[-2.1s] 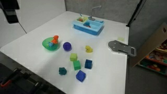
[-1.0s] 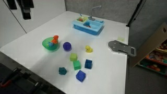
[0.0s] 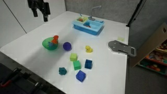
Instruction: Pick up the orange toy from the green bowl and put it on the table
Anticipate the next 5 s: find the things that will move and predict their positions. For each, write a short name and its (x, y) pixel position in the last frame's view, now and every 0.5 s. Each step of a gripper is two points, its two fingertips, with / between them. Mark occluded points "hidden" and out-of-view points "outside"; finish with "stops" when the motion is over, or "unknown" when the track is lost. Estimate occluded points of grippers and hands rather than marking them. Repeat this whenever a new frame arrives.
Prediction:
orange toy figure: (55, 40) (55, 40) (55, 40) (55, 40) (55, 40) (55, 40) (55, 40) (55, 40) (55, 40) (53, 38) (52, 34)
gripper: (45, 22)/(36, 18) (49, 21)/(40, 18) (49, 22)/(40, 19) (53, 30)/(44, 28) (57, 35)/(49, 34) (58, 34)/(50, 32) (59, 35)/(51, 33) (59, 39)/(52, 36) (57, 40)/(54, 38) (55, 38)/(53, 38) (52, 34)/(50, 33)

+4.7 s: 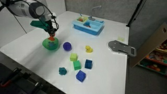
orange toy figure: (52, 37) (52, 31) (61, 27) (71, 28) (76, 34) (80, 40) (78, 41) (80, 44) (81, 48) (80, 50) (80, 50)
gripper: (53, 37)/(51, 36) (52, 30)/(50, 29) (62, 26)/(60, 26) (73, 27)/(70, 27) (80, 33)/(78, 32) (81, 40)/(80, 39) (79, 40)/(78, 39) (81, 42)/(79, 42) (82, 47)/(80, 46) (81, 49)/(79, 48) (81, 45)/(75, 43)

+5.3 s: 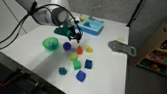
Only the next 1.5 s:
gripper: (78, 43)/(71, 40) (69, 40)/(61, 38) (55, 32)/(46, 29) (37, 21)/(26, 17)

